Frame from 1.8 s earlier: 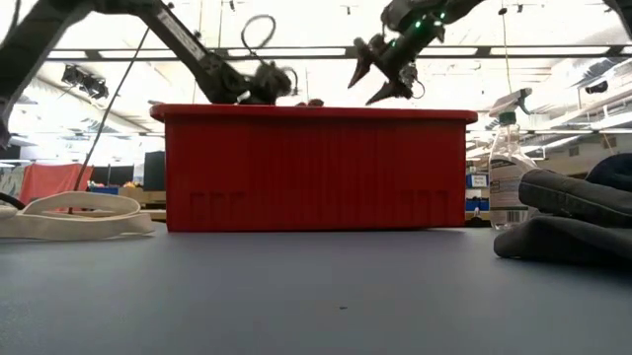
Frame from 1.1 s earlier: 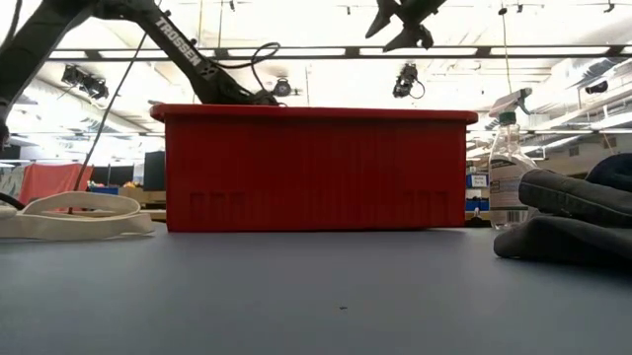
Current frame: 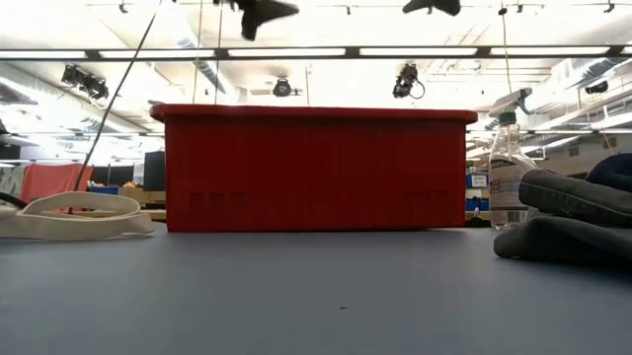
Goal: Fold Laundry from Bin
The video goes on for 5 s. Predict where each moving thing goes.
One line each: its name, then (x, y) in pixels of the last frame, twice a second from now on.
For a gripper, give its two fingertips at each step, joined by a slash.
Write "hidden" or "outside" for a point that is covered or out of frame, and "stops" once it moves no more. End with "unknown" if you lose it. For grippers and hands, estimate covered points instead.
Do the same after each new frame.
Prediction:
folded gray-brown garment: (588, 222) (588, 222) (544, 227) (501, 233) (475, 230) (460, 223) (458, 222) (454, 221) (449, 218) (432, 153) (398, 101)
folded navy garment: (620, 175) (620, 175) (602, 176) (585, 177) (549, 179) (502, 180) (499, 179) (488, 178) (457, 178) (432, 98) (395, 50)
folded bright blue garment: hidden hidden hidden (504, 160) (479, 156) (439, 150) (439, 148) (434, 146) (417, 143) (388, 77) (356, 36)
robot's left gripper: (297, 16)/(300, 0) outside outside (269, 76)/(294, 48) (234, 105)/(256, 85) (279, 172)/(313, 128) (298, 241)/(346, 183) (329, 242)/(366, 187) (353, 224)/(360, 214) (359, 193)/(363, 188) (360, 73)/(363, 68)
robot's right gripper: outside/(402, 13) outside outside outside (412, 171)/(424, 202) (479, 77)/(494, 122) (556, 121)/(599, 174) (513, 181)/(572, 245) (499, 203)/(526, 239) (466, 174)/(472, 185) (452, 43)/(454, 54)

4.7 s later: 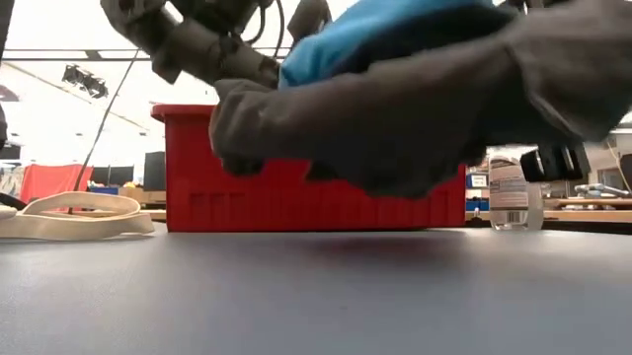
red plastic bin: (315, 168) (315, 168) (315, 168) (320, 167) (327, 167) (332, 167) (332, 167) (331, 166) (329, 166) stops
folded gray-brown garment: (420, 110) (384, 94) (348, 78) hidden hidden hidden hidden hidden hidden hidden hidden
folded navy garment: (420, 45) (378, 52) (336, 59) hidden hidden hidden hidden hidden hidden hidden hidden
folded bright blue garment: (370, 35) (346, 37) (323, 40) (327, 81) (341, 120) hidden hidden hidden hidden hidden hidden
robot's left gripper: (353, 133)/(356, 128) (359, 42)/(362, 38) (324, 20)/(326, 17) (327, 118)/(328, 116) (331, 153)/(334, 148) (316, 133)/(320, 122) (334, 22)/(333, 14) (353, 87)/(354, 84) (336, 123)/(336, 123) (314, 144)/(314, 144) (337, 82)/(337, 82)
robot's right gripper: (464, 106)/(468, 118) outside/(432, 1) (386, 2)/(386, 9) (368, 104)/(370, 108) (383, 144)/(391, 149) (390, 100)/(406, 109) (385, 26)/(396, 43) (411, 13)/(421, 32) (414, 30)/(426, 49) (414, 50)/(429, 63) (413, 92)/(422, 103)

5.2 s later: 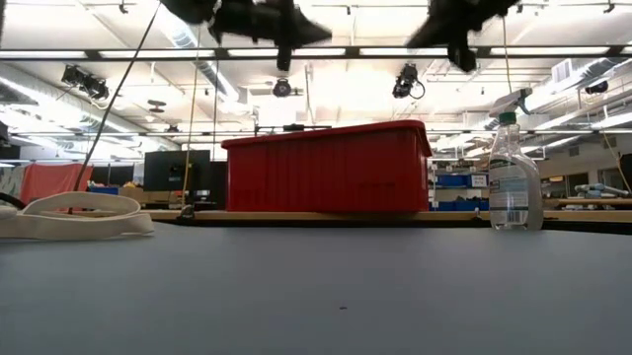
robot's left gripper: (332, 40)/(332, 40) outside outside (347, 13)/(347, 13) (291, 34)/(291, 33) (285, 49)/(284, 48) (236, 1)/(236, 1) (181, 56)/(181, 56) (162, 78)/(162, 77) (160, 94)/(160, 94) (168, 95)/(168, 95)
robot's right gripper: (409, 53)/(409, 54) (417, 126)/(417, 126) (414, 131)/(415, 131) (395, 57)/(395, 58) (457, 3)/(457, 3) (471, 2)/(471, 2) outside (491, 4)/(491, 4) (500, 31)/(500, 31) (521, 40)/(521, 40) (532, 26)/(525, 33)

